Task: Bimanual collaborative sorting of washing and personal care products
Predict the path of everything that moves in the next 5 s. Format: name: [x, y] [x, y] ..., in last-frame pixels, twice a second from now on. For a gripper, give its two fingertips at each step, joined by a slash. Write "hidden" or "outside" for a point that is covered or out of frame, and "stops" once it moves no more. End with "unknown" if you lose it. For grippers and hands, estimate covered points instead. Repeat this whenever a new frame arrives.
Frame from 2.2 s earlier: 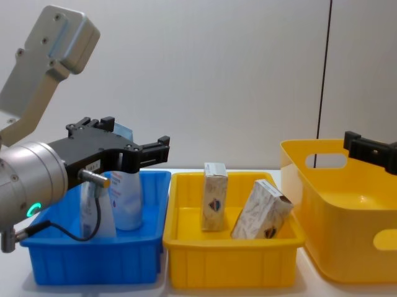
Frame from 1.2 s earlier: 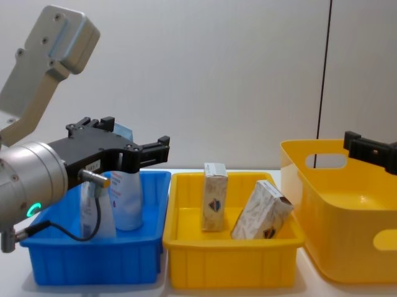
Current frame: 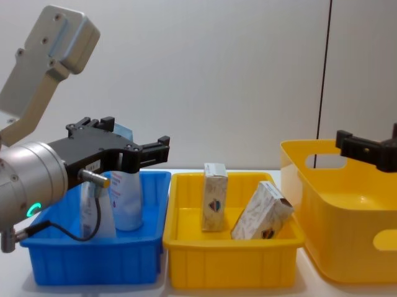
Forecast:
right gripper: [339, 139]/[396, 131] [310, 133]/[364, 129] [278, 123]/[330, 122] [249, 122]/[298, 120] [221, 125]/[268, 121] [208, 141]/[253, 136] [202, 160]/[246, 155] [192, 174]/[237, 168] [187, 181]/[230, 173] [194, 182]/[220, 175] [197, 182]/[215, 176]

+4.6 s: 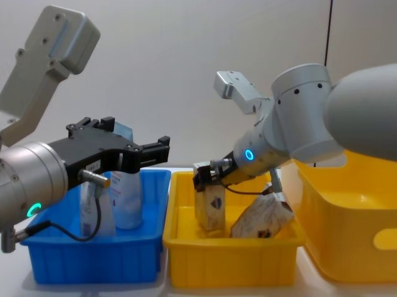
white soap box: [210, 196] [207, 197] [206, 191] [202, 153] [221, 100] [278, 79] [333, 108] [356, 157] [363, 206] [376, 220] [376, 220]
left gripper: [110, 126]/[166, 148] [110, 126]/[166, 148] [110, 126]/[166, 148] [110, 126]/[166, 148] [110, 126]/[166, 148] [110, 126]/[166, 148] [110, 126]/[166, 148] [110, 126]/[166, 148] [110, 126]/[166, 148] [109, 124]/[164, 147] [82, 126]/[140, 147]
right gripper: [195, 183]/[218, 176] [198, 182]/[215, 176] [198, 176]/[214, 171] [196, 141]/[212, 136] [216, 91]/[233, 86] [273, 68]/[291, 64] [329, 95]/[347, 91] [349, 126]/[373, 121] [352, 148]/[386, 142] [344, 152]/[396, 144] [344, 152]/[396, 145]

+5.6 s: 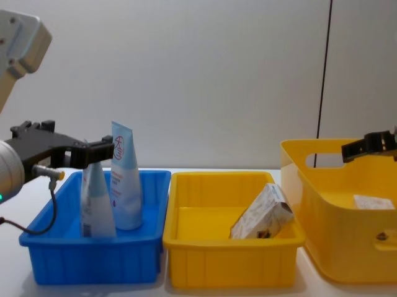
blue and white cleanser tube: [97, 199] [97, 199] [97, 199] [97, 199] [97, 199] [97, 199] [96, 198] [96, 197] [95, 194] [83, 167] [75, 107]
left gripper: [50, 129]/[110, 147] [55, 150]/[115, 166] [60, 167]/[119, 182] [63, 179]/[121, 194] [65, 175]/[122, 190] [72, 171]/[123, 184] [80, 173]/[114, 181] [86, 175]/[108, 179] [85, 171]/[105, 174] [78, 139]/[97, 143] [69, 79]/[88, 82]

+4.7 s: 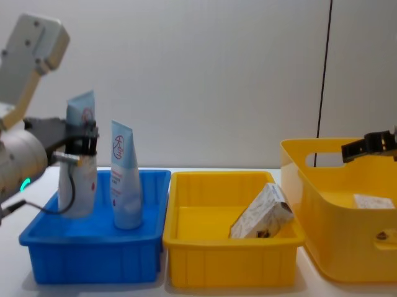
blue and white cleanser tube: [79, 157] [79, 76] [102, 18] [141, 2] [172, 1] [196, 6] [205, 14] [208, 18] [208, 21] [209, 23] [209, 25]
left gripper: [74, 127]/[93, 131] [71, 47]/[90, 49] [90, 0]/[108, 0] [126, 0]/[145, 0] [158, 0]/[176, 0] [181, 0]/[200, 0] [190, 0]/[208, 0] [192, 0]/[211, 0] stops
right gripper: [344, 153]/[396, 146] [341, 151]/[393, 143] [324, 142]/[374, 132] [295, 135]/[340, 120] [272, 134]/[314, 113] [251, 123]/[292, 103] [223, 103]/[264, 83] [209, 88]/[249, 68] [198, 75]/[239, 54] [190, 63]/[231, 43] [185, 52]/[227, 34]

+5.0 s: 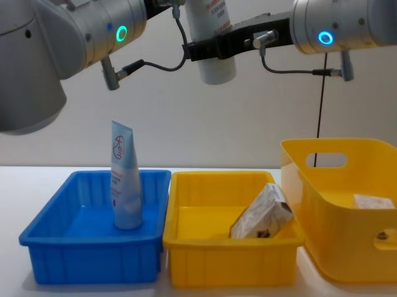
blue and white cleanser tube: [209, 25] [210, 26] [210, 26] [211, 26] [227, 28] [280, 35] [334, 54] [361, 85] [382, 112] [380, 121] [372, 140]
left gripper: [193, 0]/[212, 0] [193, 0]/[212, 0] [190, 0]/[216, 0] [188, 0]/[221, 0] [189, 0]/[226, 0] [192, 0]/[231, 0] stops
right gripper: [185, 52]/[227, 34] [190, 46]/[221, 33] [192, 44]/[220, 32] [194, 42]/[219, 32] [212, 43]/[235, 33] [267, 51]/[290, 41] [324, 74]/[345, 64] [358, 106]/[374, 96] [384, 134]/[396, 125] [383, 144]/[396, 135] [377, 147]/[394, 139]

